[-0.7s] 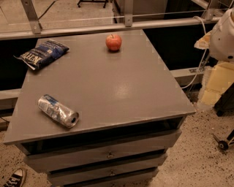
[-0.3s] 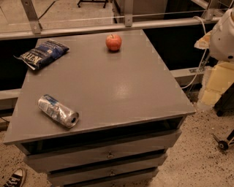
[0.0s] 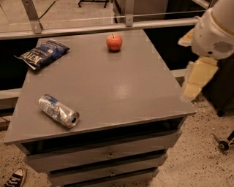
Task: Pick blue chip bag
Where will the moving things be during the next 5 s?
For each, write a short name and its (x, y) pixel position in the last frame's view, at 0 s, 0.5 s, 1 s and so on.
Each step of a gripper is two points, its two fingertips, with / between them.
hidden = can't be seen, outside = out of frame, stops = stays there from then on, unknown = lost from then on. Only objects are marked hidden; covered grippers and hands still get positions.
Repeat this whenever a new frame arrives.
blue chip bag: (43, 54) (43, 54) (43, 54) (43, 54) (43, 54) (43, 54) (43, 54) (42, 54) (41, 53) (40, 51) (41, 46)
robot gripper: (185, 100)/(184, 90) (143, 88)/(142, 78) (118, 81)/(117, 72) (100, 77)/(99, 68) (82, 73)/(81, 64) (63, 69)/(63, 60) (44, 66)/(45, 57) (41, 63)/(42, 54) (38, 59)/(40, 52) (37, 54)/(38, 48) (39, 44)/(40, 40)

